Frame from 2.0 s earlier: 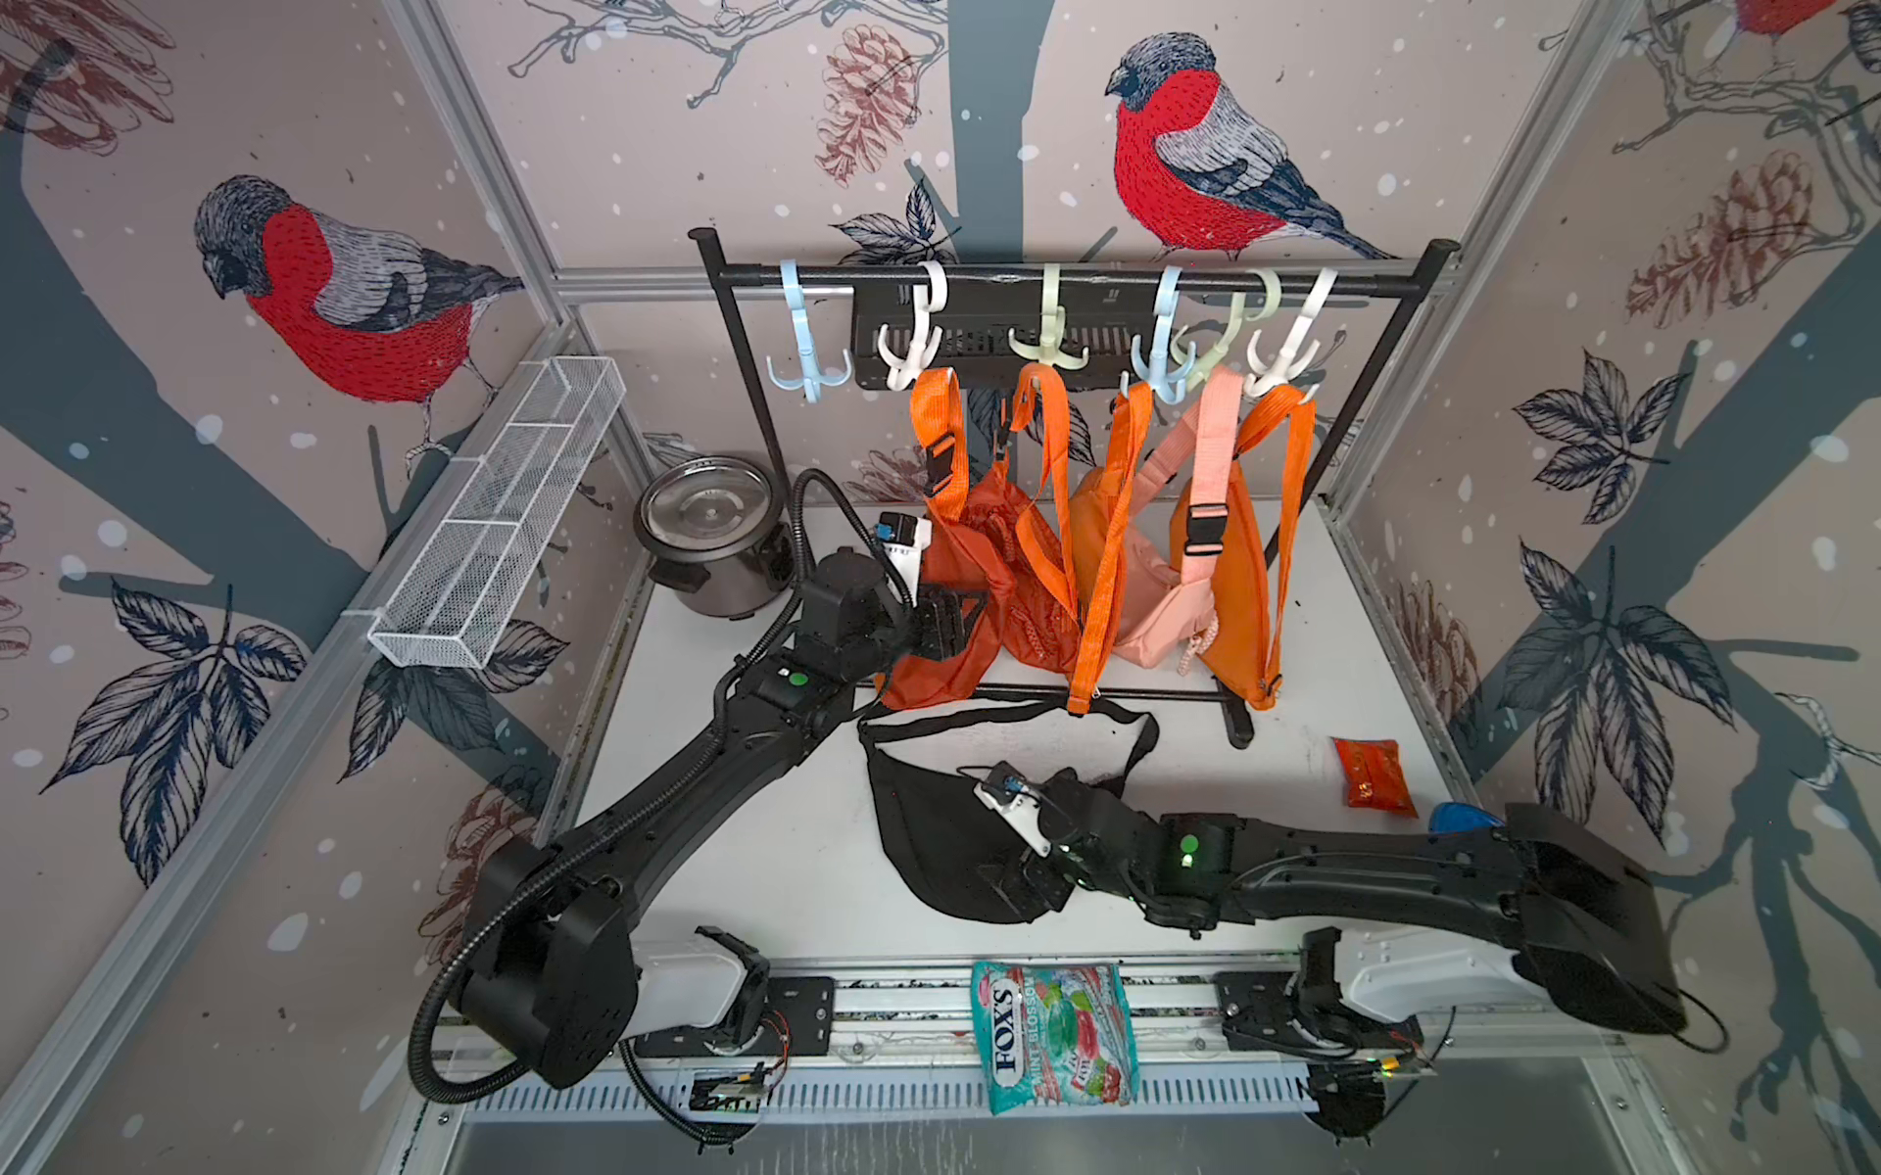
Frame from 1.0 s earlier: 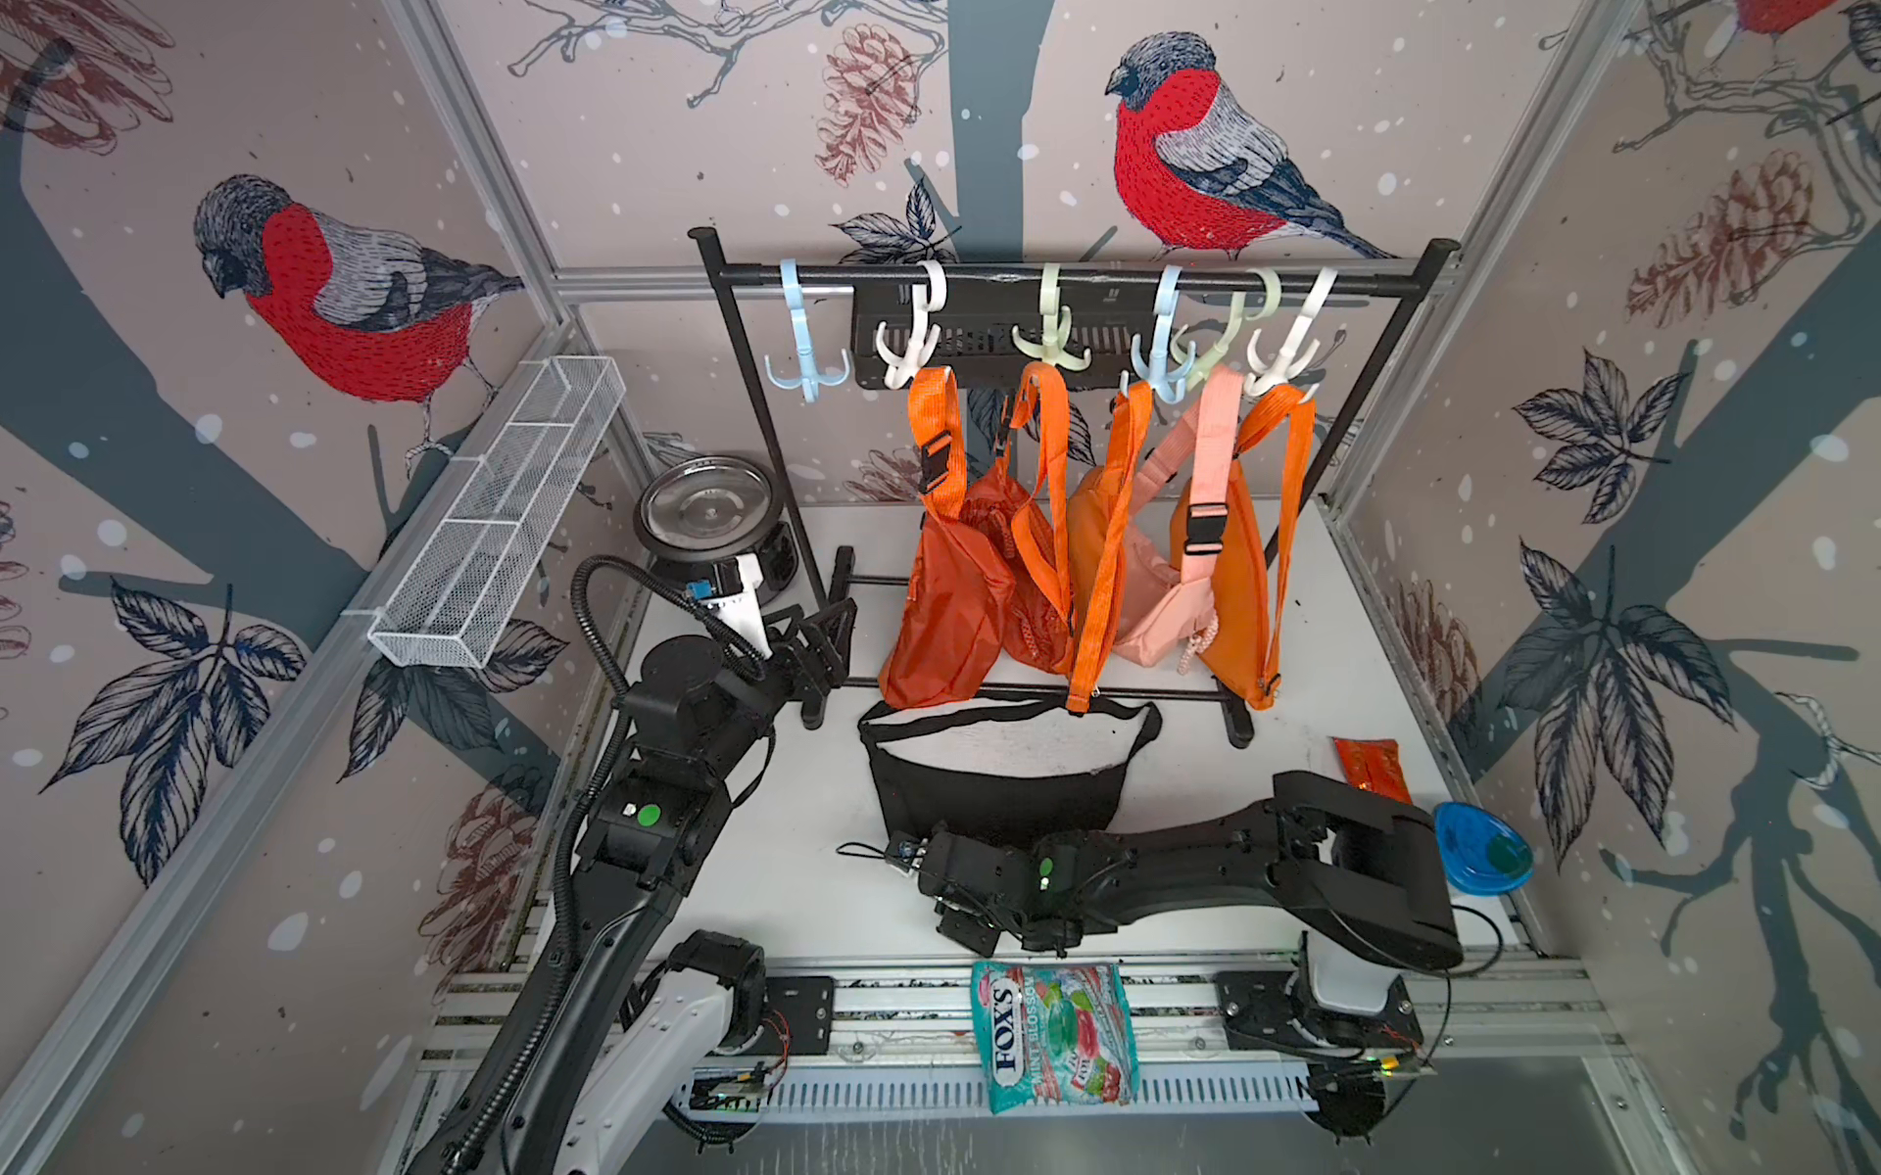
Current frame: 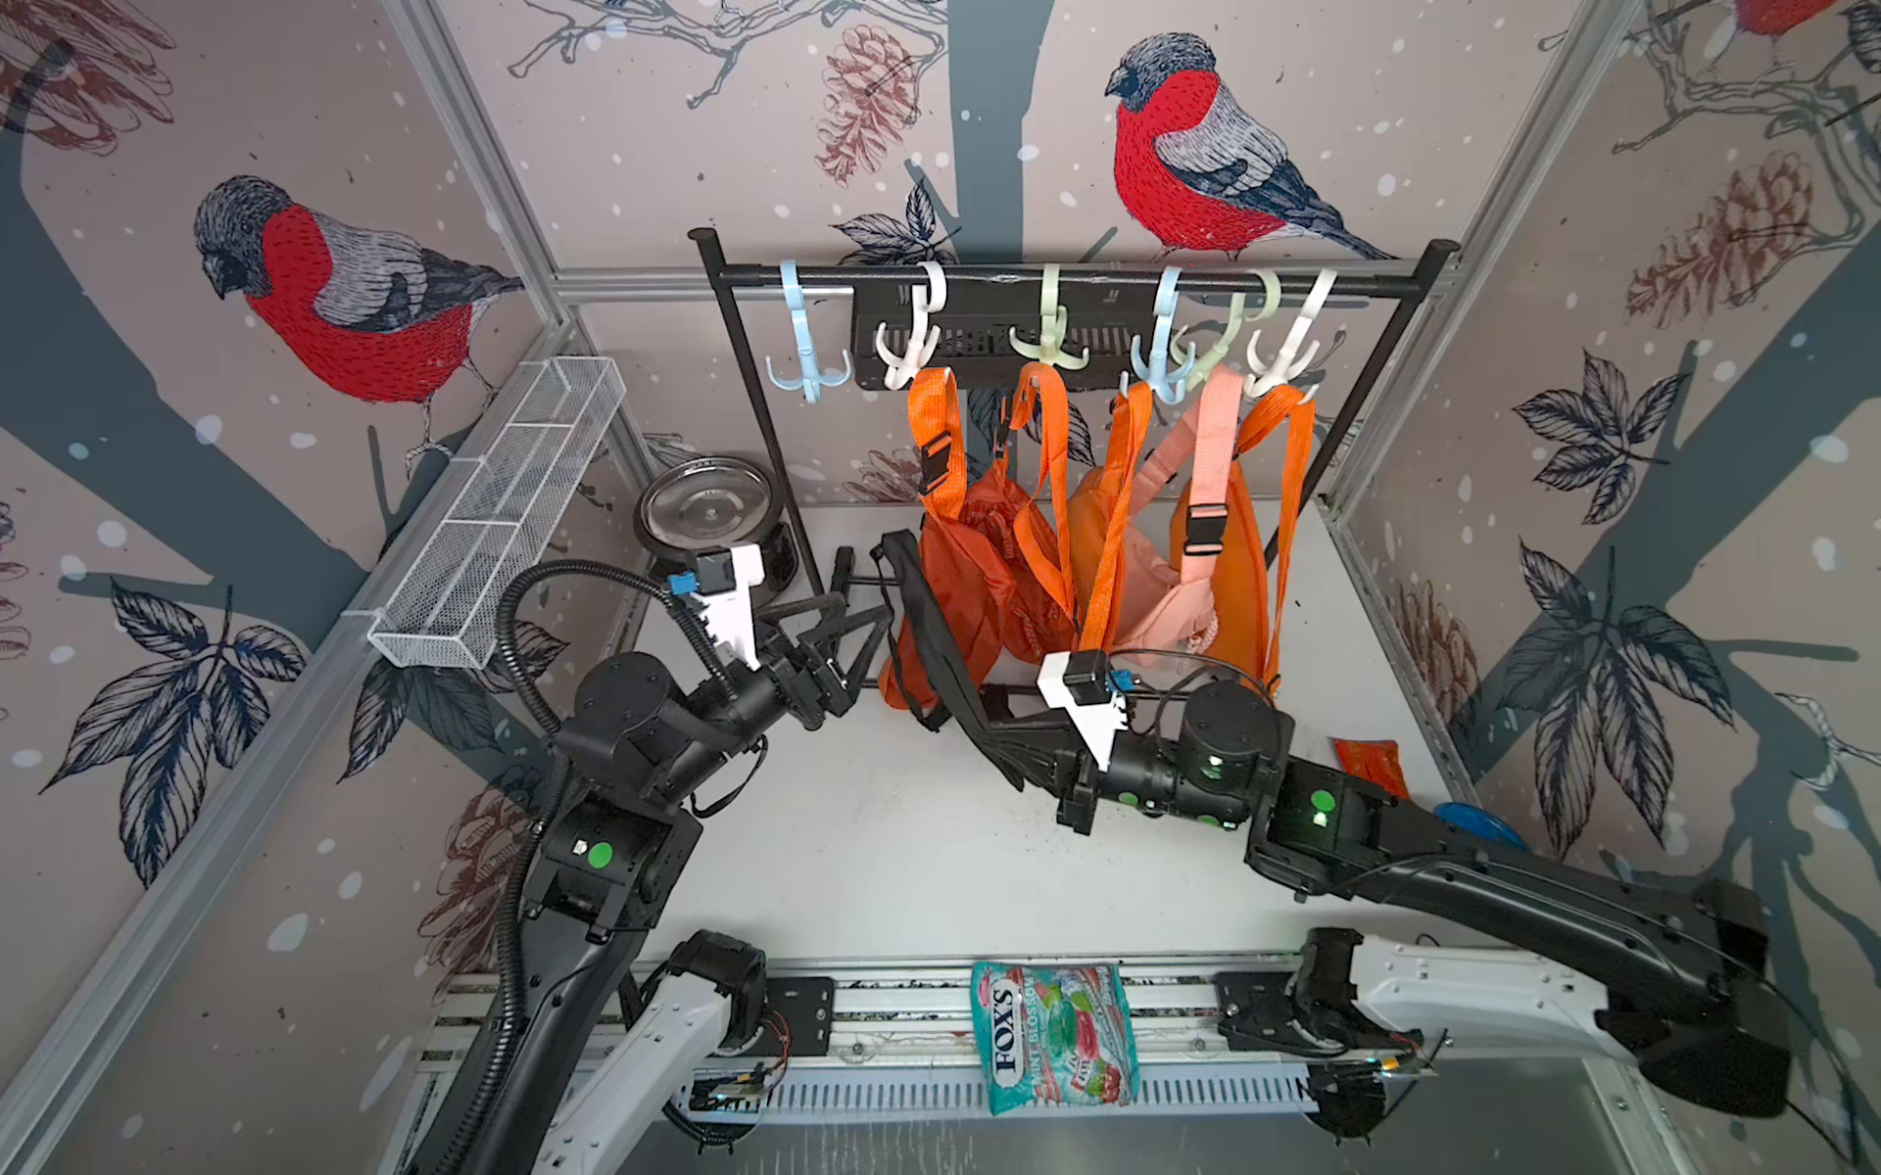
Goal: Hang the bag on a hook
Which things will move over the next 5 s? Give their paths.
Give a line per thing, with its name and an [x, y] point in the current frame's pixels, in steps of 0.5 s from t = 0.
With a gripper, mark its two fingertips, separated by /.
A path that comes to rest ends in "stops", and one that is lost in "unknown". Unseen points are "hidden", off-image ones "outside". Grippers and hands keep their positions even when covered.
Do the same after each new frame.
black sling bag: [955, 667] [963, 618] [989, 647] [992, 707] [985, 728] [981, 734] [976, 734] [975, 736] [973, 737] [966, 734] [954, 728]
robot's left gripper: [846, 597]/[889, 612] [971, 614]/[1010, 636] [975, 636]/[978, 638] [994, 706]/[996, 710] [991, 720]/[993, 724] [982, 731]/[984, 735] [976, 734]/[978, 738] [979, 732]/[981, 735] [979, 731]/[981, 735] [972, 748]/[974, 752] [964, 746]/[966, 750]
robot's right gripper: [983, 737]/[985, 732] [972, 721]/[974, 715] [1049, 729]/[1084, 649] [1105, 633]/[1173, 572] [1022, 668]/[1067, 594] [1046, 593]/[1077, 562] [1072, 608]/[1116, 567] [1051, 681]/[1098, 609] [1014, 684]/[1057, 613] [1034, 614]/[1081, 561] [1038, 599]/[1047, 584]

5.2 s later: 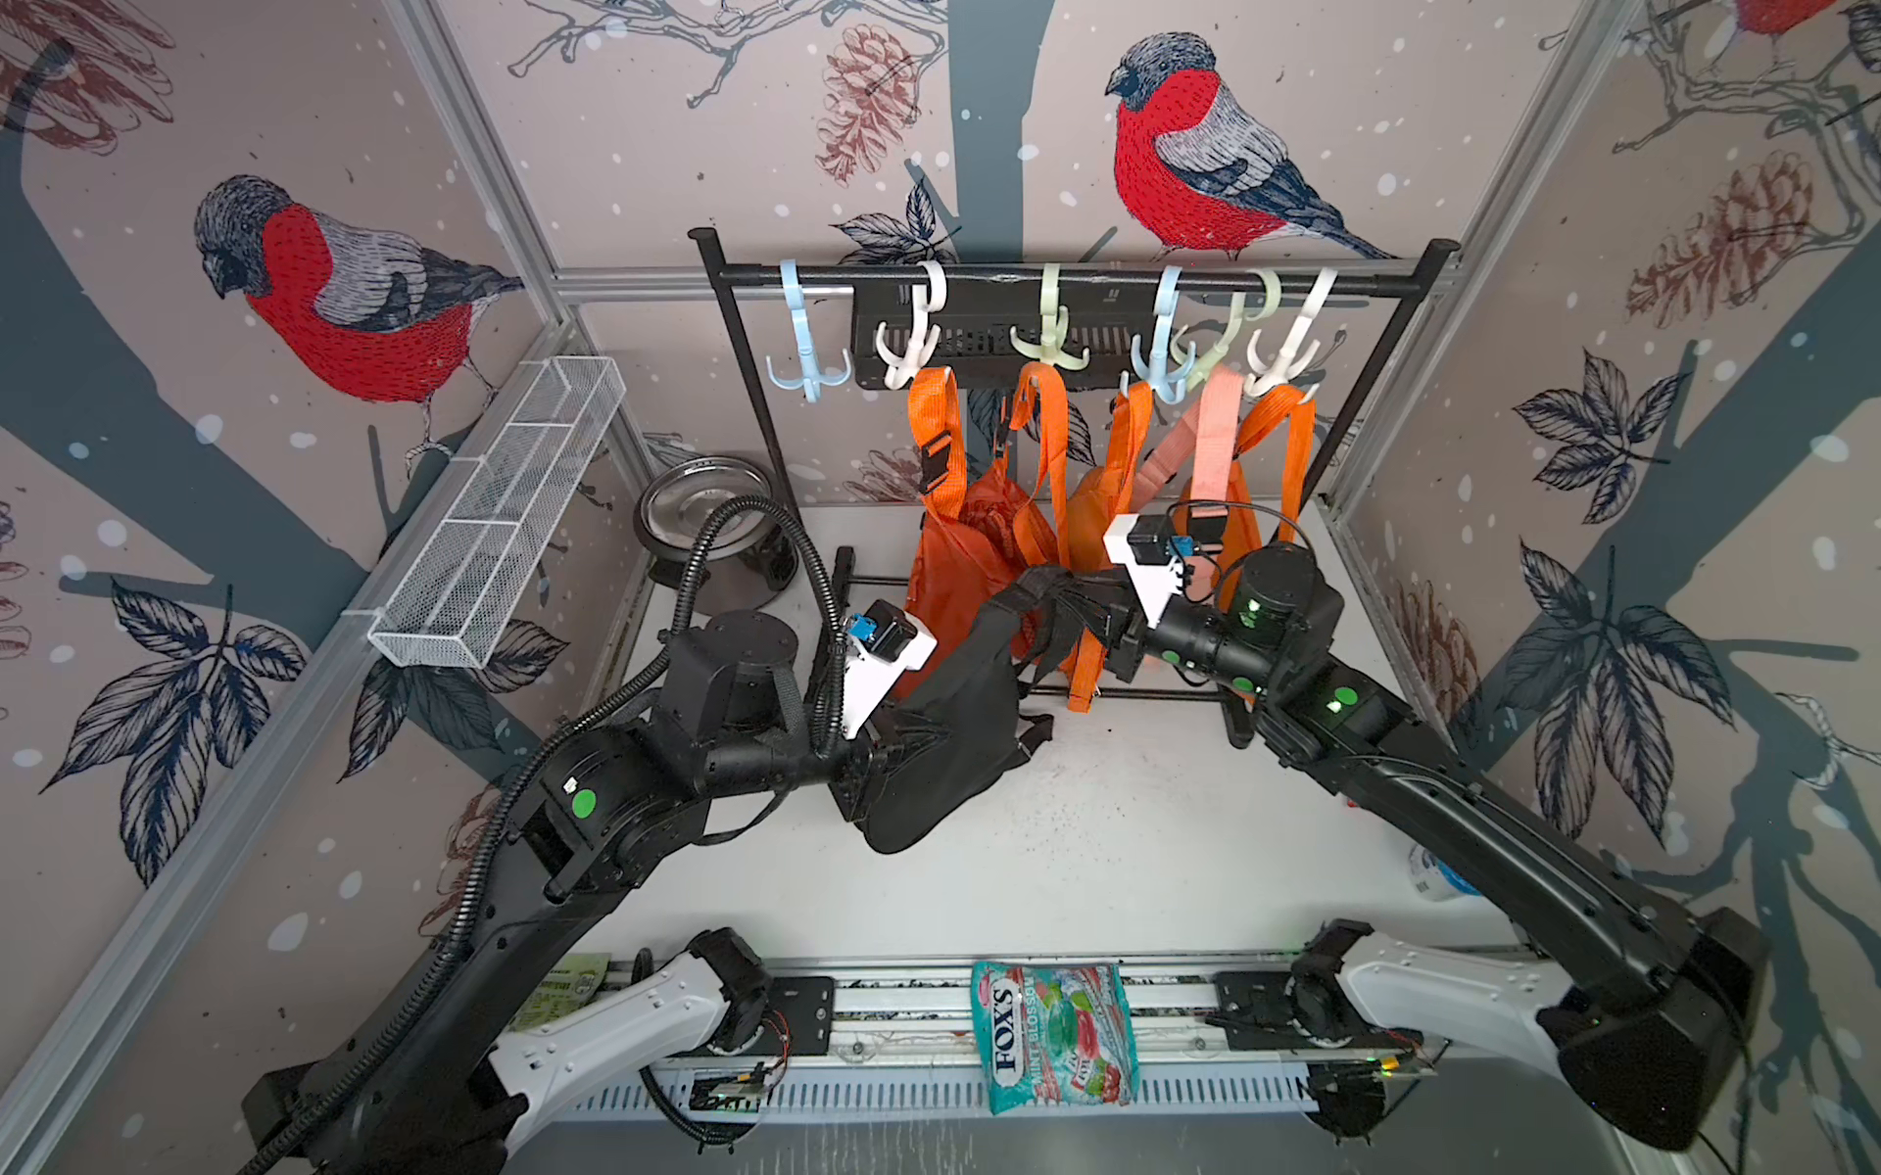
black sling bag: [949, 726] [873, 644] [817, 573] [801, 525] [791, 498] [789, 499] [796, 526] [805, 563] [822, 570] [844, 543] [842, 533]
robot's left gripper: [946, 727]/[948, 731] [843, 634]/[847, 635] [808, 568]/[812, 568] [783, 521]/[787, 521] [779, 493]/[782, 492] [774, 490]/[778, 490] [779, 514]/[782, 514] [796, 566]/[799, 565] [813, 599]/[815, 598] [787, 585]/[836, 577] [732, 614]/[804, 602]
robot's right gripper: [1049, 584]/[1053, 578] [1035, 499]/[1037, 496] [903, 447]/[906, 444] [848, 429]/[851, 426] [844, 391]/[846, 389] [834, 398]/[841, 393] [814, 416]/[854, 389] [830, 445]/[889, 399] [906, 509]/[974, 453] [975, 530]/[1052, 475] [1107, 554]/[1197, 524]

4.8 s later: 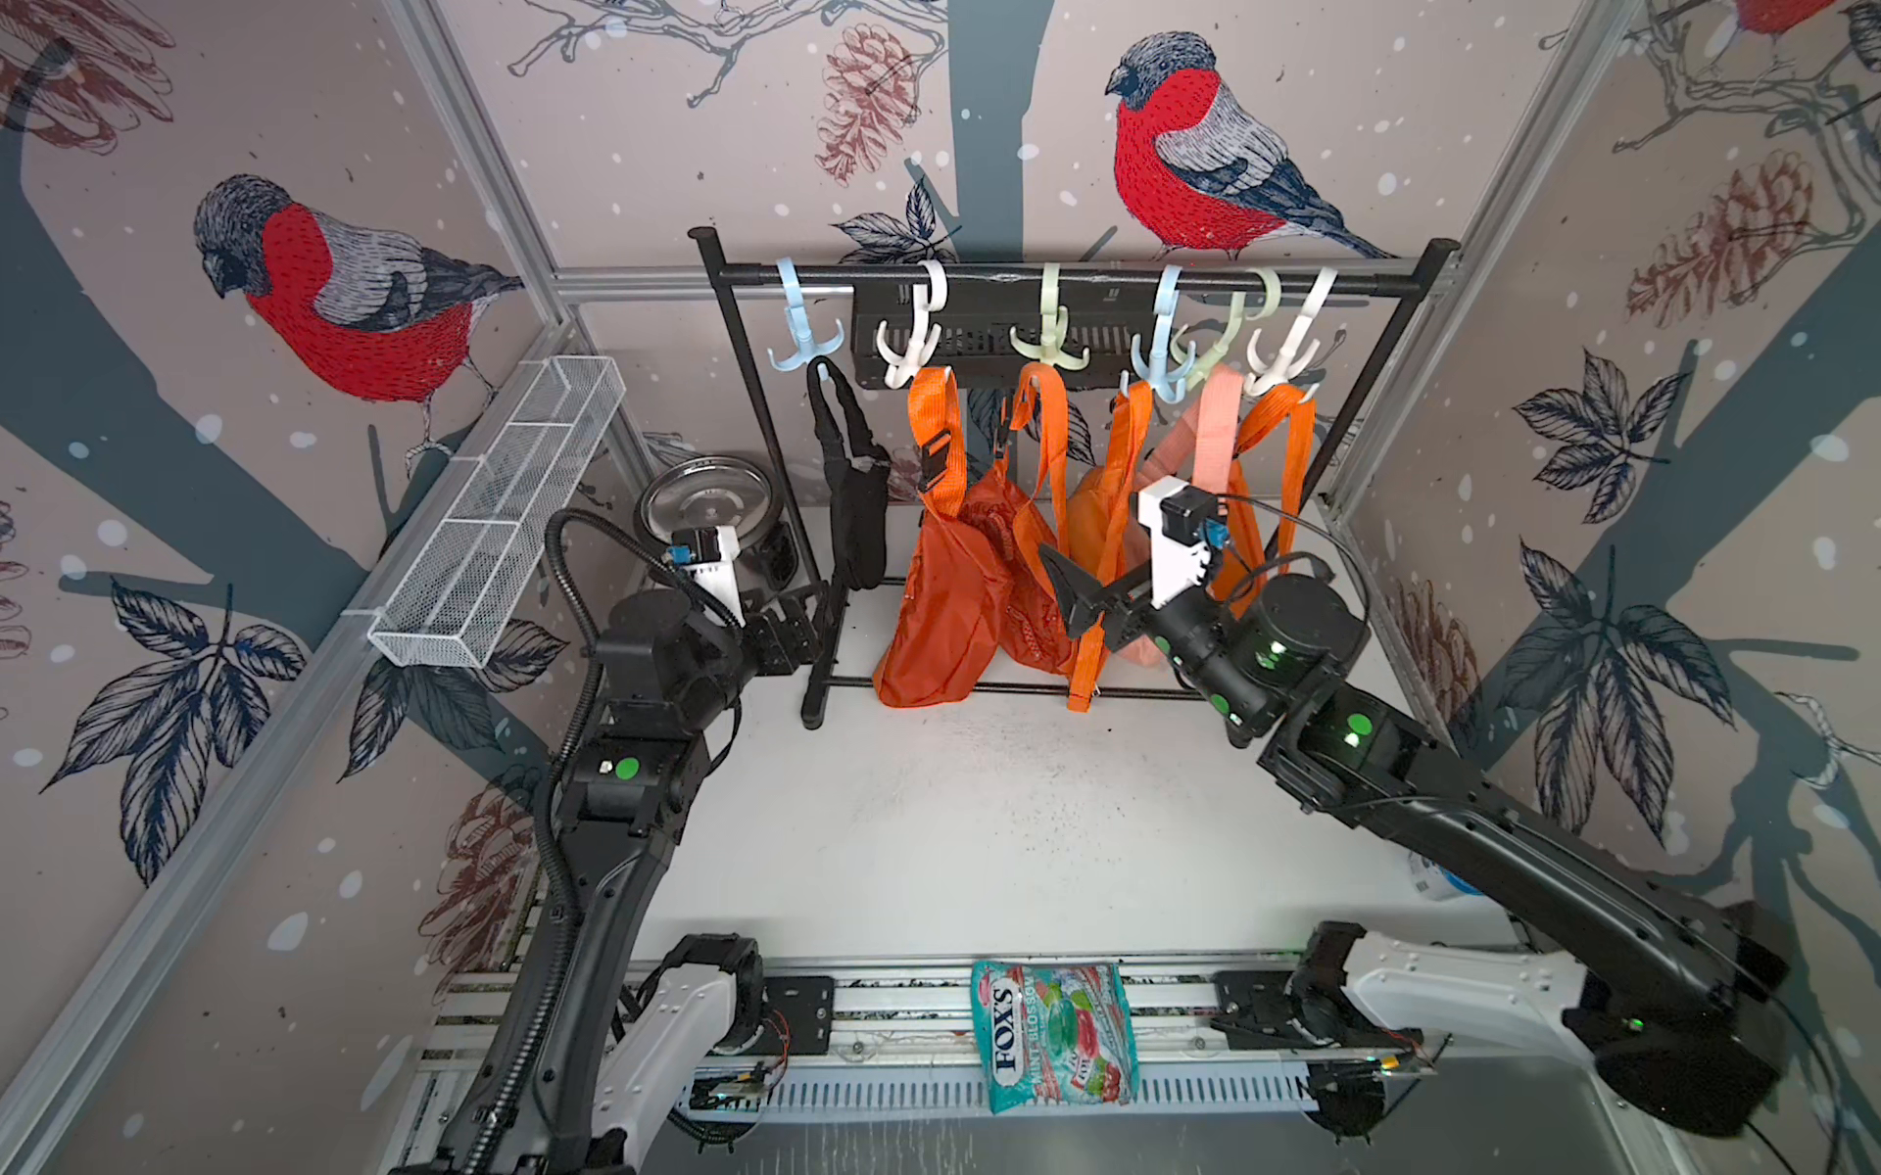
black sling bag: [855, 496] [823, 587] [832, 552] stops
robot's left gripper: [763, 592]/[825, 587] [719, 635]/[798, 619] [716, 684]/[792, 663] [679, 735]/[752, 703] [666, 764]/[737, 725] [644, 770]/[710, 721] [637, 767]/[700, 716] [630, 758]/[690, 704] [665, 732]/[729, 694] [699, 698]/[774, 679] [727, 645]/[801, 643]
robot's right gripper: [1044, 545]/[1128, 499] [1179, 580]/[1272, 577] [1237, 651]/[1329, 668] [1273, 712]/[1360, 743] [1281, 717]/[1366, 751] [1300, 696]/[1382, 736] [1300, 684]/[1378, 724] [1305, 674]/[1382, 714] [1255, 644]/[1333, 660] [1256, 655]/[1333, 675] [1271, 648]/[1348, 673]

